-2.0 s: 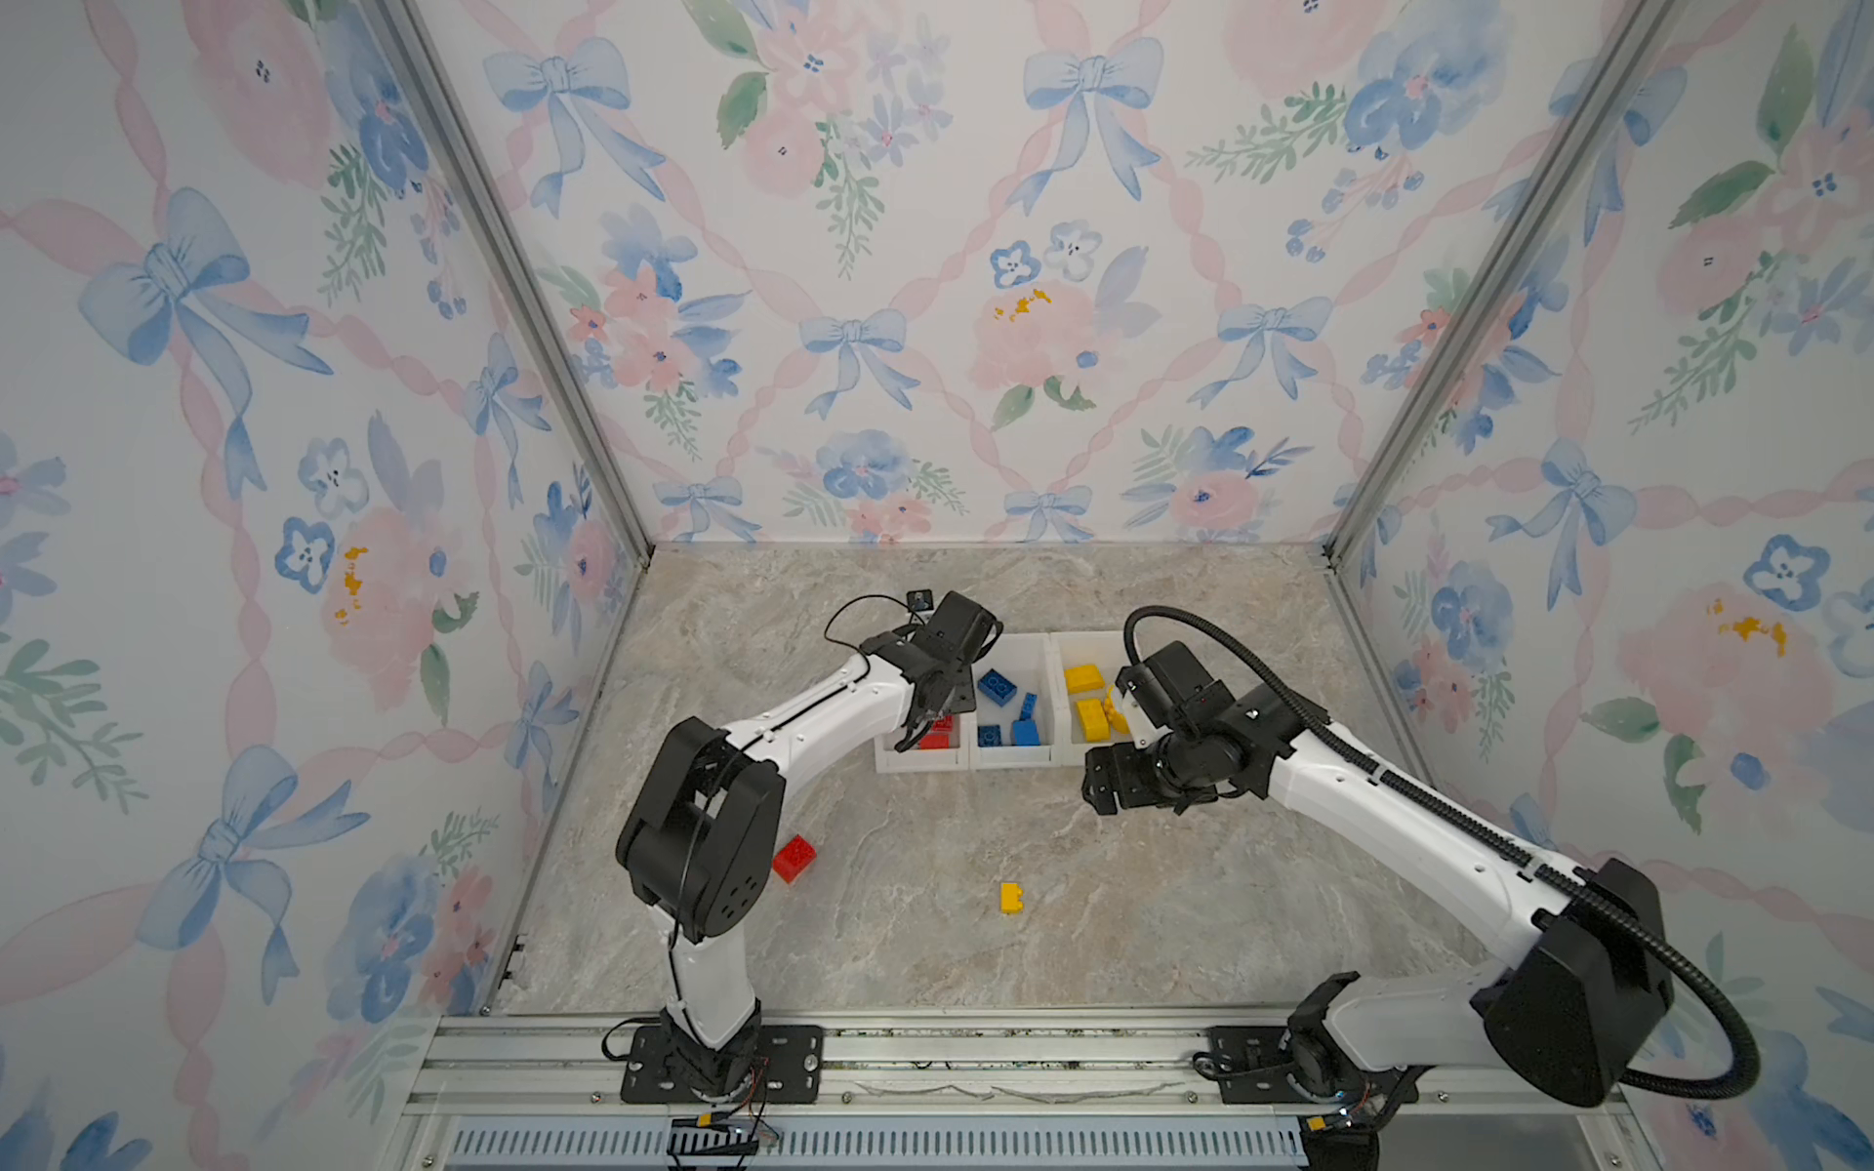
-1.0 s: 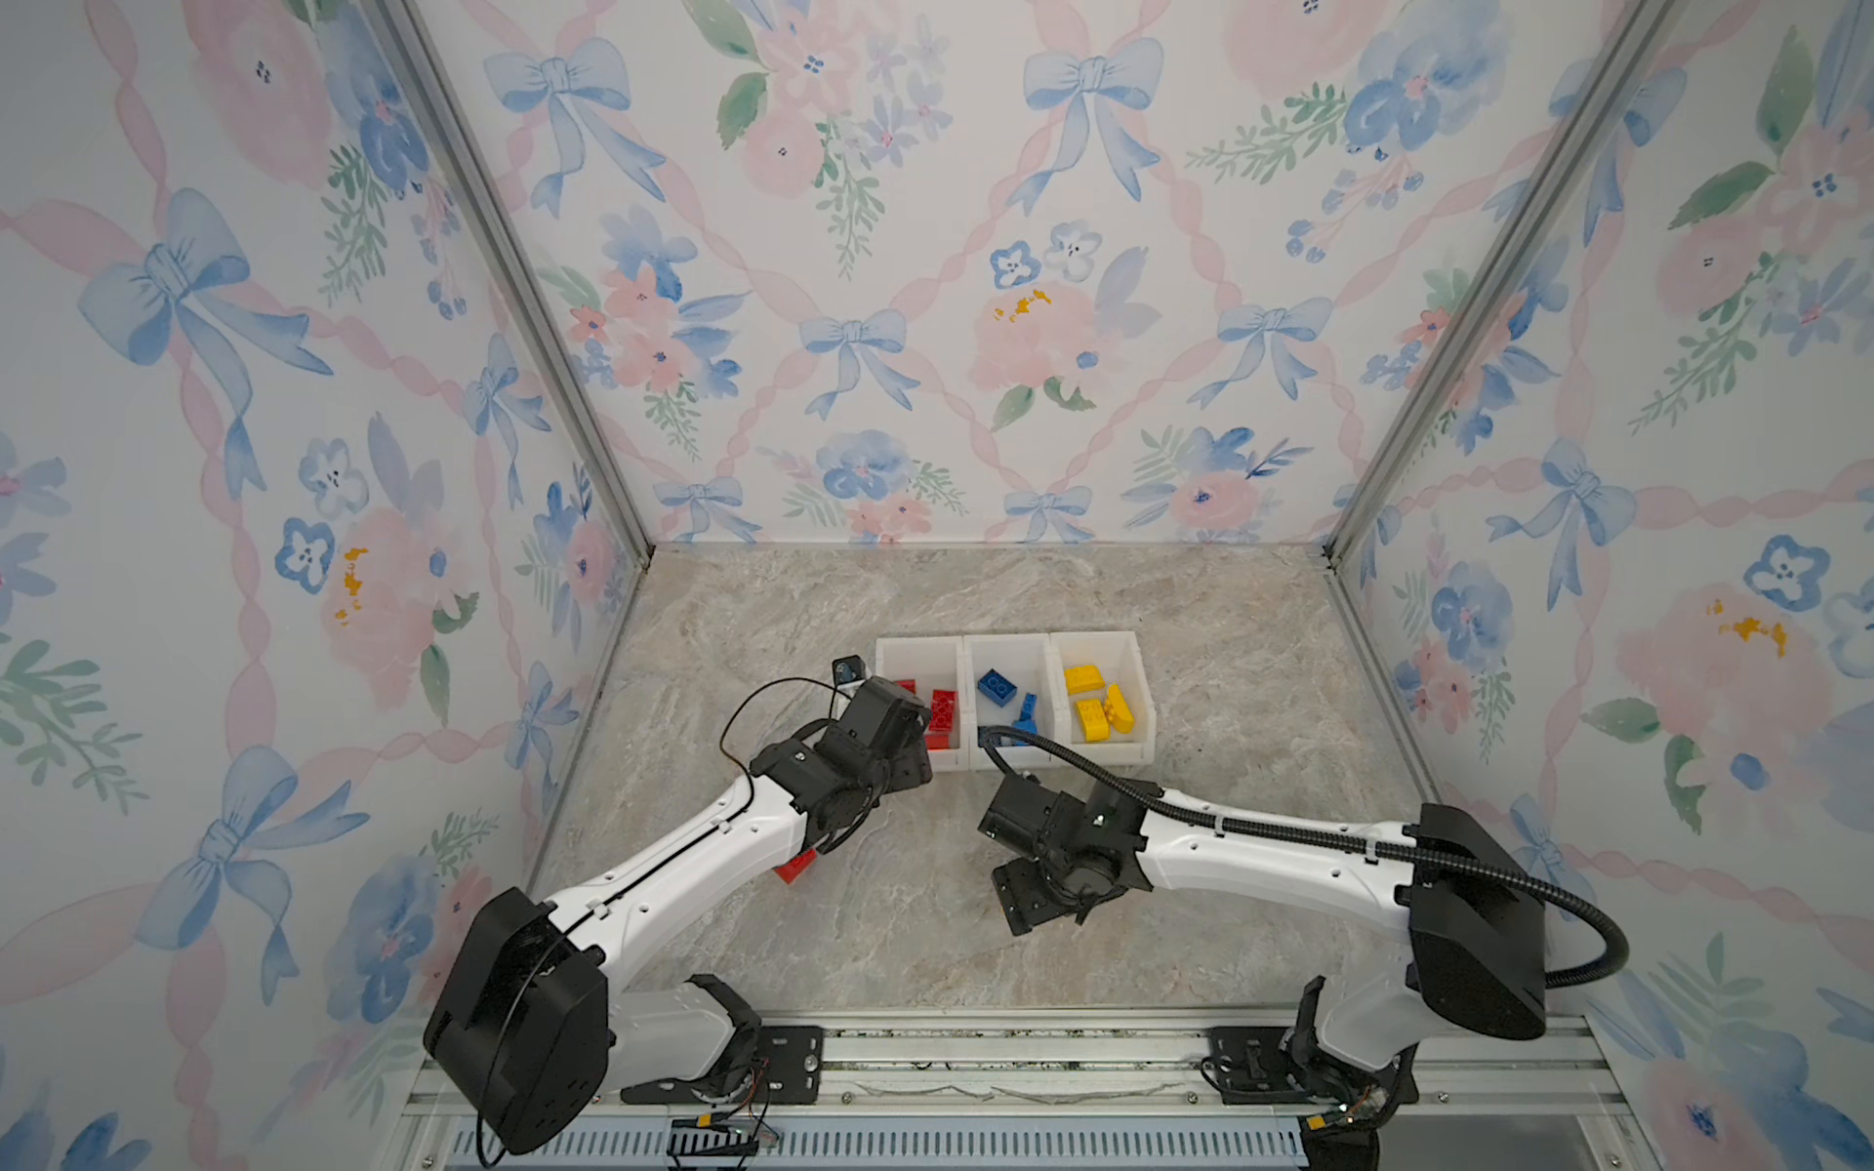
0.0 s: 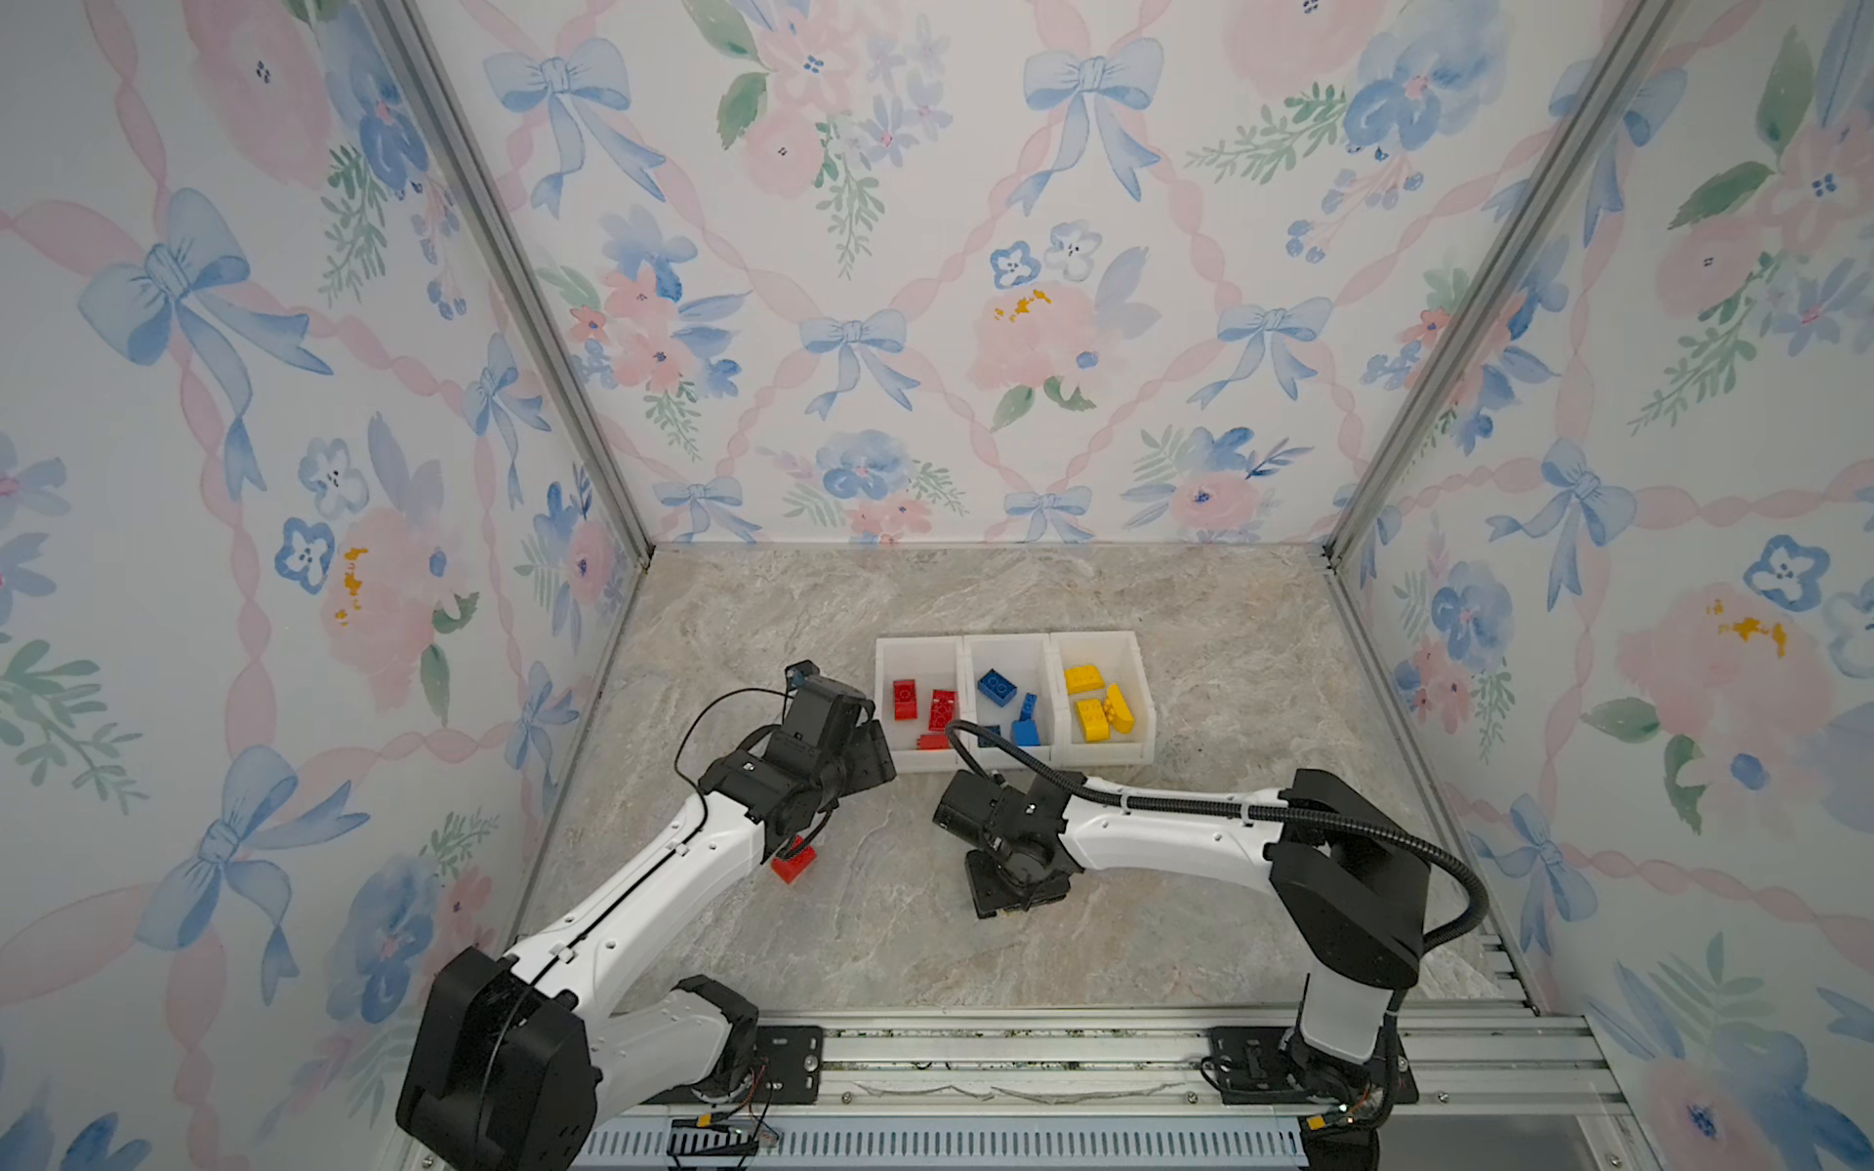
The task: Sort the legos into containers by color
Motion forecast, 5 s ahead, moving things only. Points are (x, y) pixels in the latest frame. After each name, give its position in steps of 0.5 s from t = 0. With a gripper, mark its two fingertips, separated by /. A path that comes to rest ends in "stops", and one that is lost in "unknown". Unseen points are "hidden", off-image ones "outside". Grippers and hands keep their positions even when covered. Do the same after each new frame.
robot's left gripper: (828, 766)/(885, 746) (826, 765)/(883, 746) (827, 768)/(884, 748) (828, 770)/(884, 749) (829, 768)/(885, 745) (828, 773)/(883, 748) (821, 784)/(876, 758) (792, 805)/(849, 775) (781, 838)/(842, 818) (791, 853)/(846, 835) (805, 875)/(851, 858)
robot's right gripper: (982, 900)/(1025, 890) (994, 900)/(1023, 896) (1004, 896)/(1023, 894) (1052, 805)/(1072, 805) (1091, 697)/(1109, 698) (1080, 695)/(1104, 696) (1075, 687)/(1110, 689) (1081, 679)/(1124, 681) (1094, 710)/(1144, 712) (1105, 714)/(1158, 717) (1110, 723)/(1164, 727)

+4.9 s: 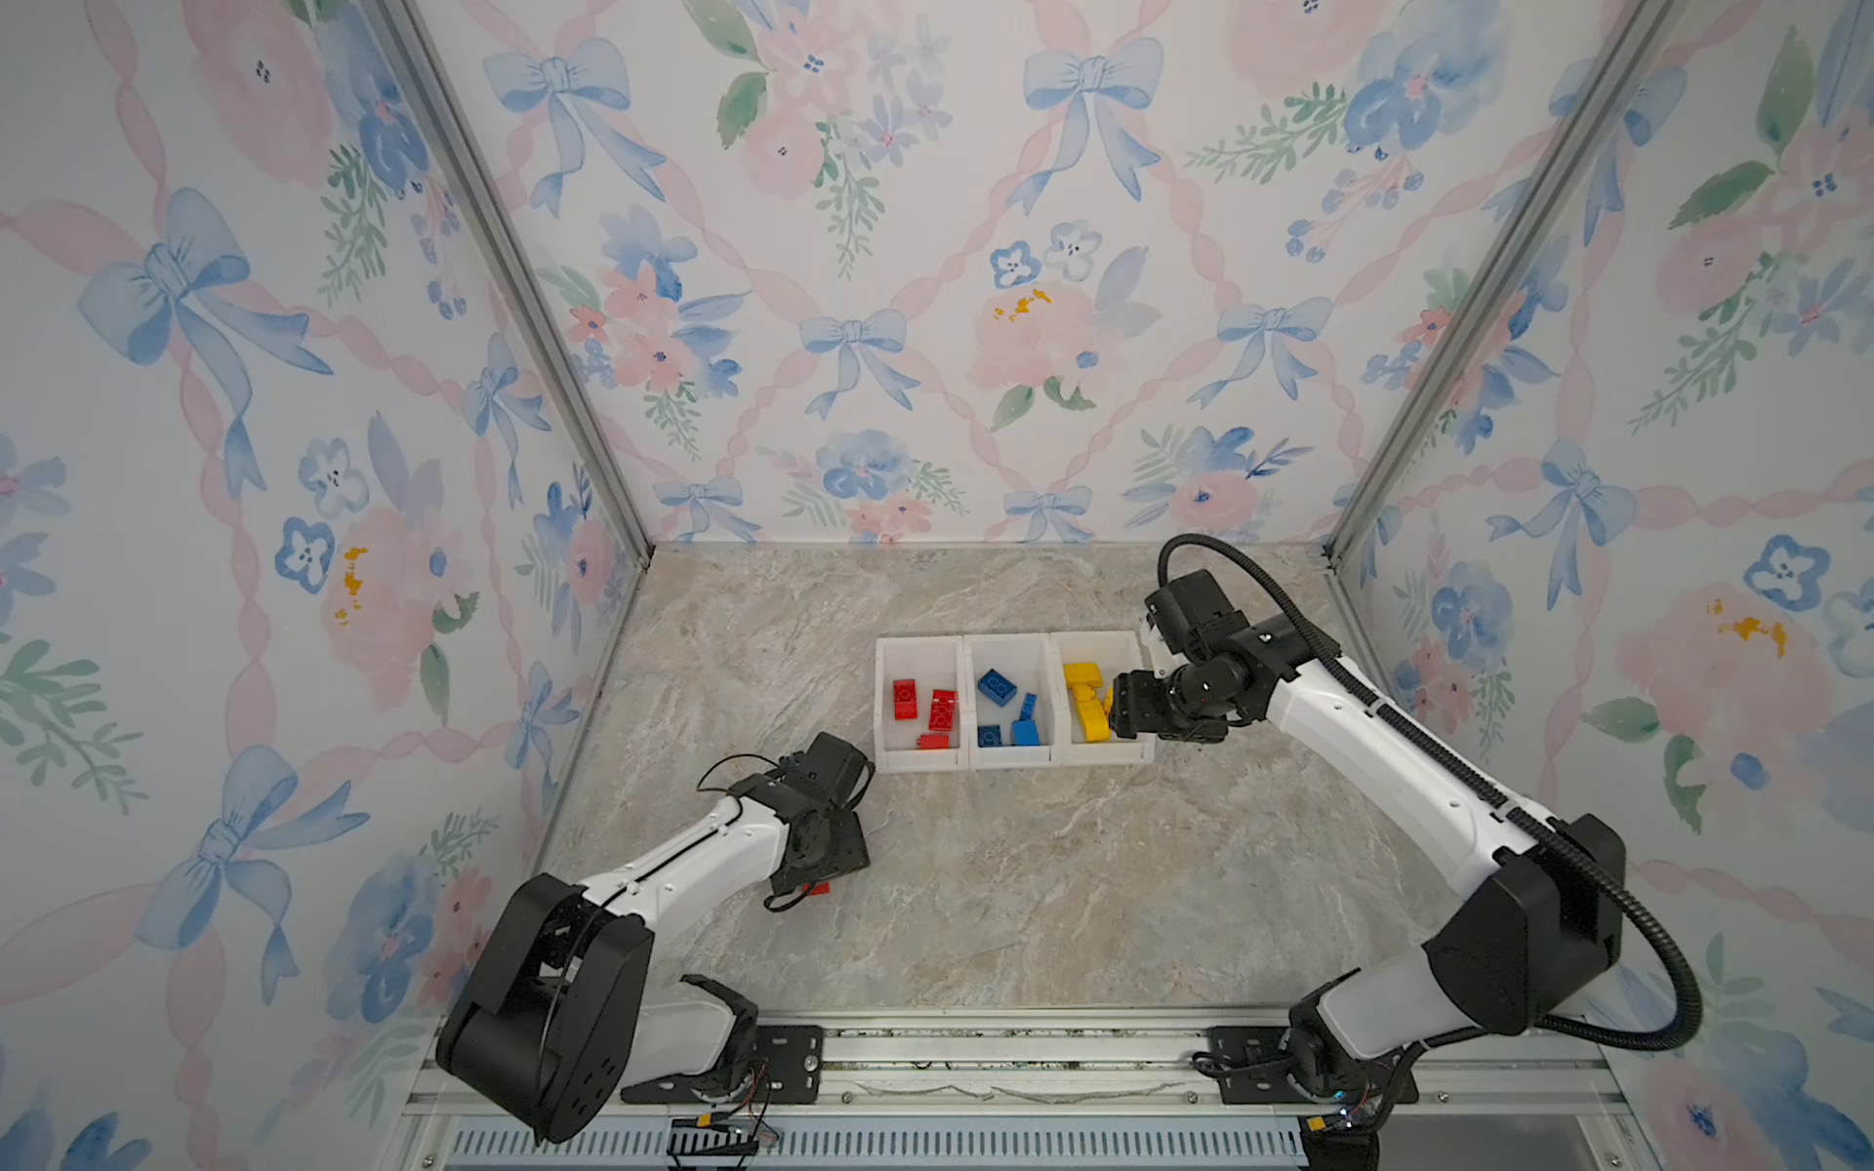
red lego brick: (814, 875) (825, 875) hidden hidden hidden hidden (908, 735) stops
robot's left gripper: (803, 875)/(854, 857) (815, 874)/(837, 865) (835, 849)/(856, 841) (887, 738)/(908, 731) (918, 705)/(939, 703) (906, 708)/(926, 707) (896, 708)/(938, 706) (903, 689)/(950, 688) (845, 692)/(915, 688) (753, 708)/(825, 696) (719, 721)/(789, 707)
robot's right gripper: (1110, 723)/(1164, 727) (1117, 726)/(1172, 730) (1122, 735)/(1176, 740) (1126, 743)/(1184, 749) (1130, 746)/(1197, 756) (1130, 746)/(1202, 758) (1131, 745)/(1204, 758) (1129, 744)/(1206, 756) (1155, 703)/(1227, 711) (1197, 695)/(1269, 699) (1209, 697)/(1282, 699)

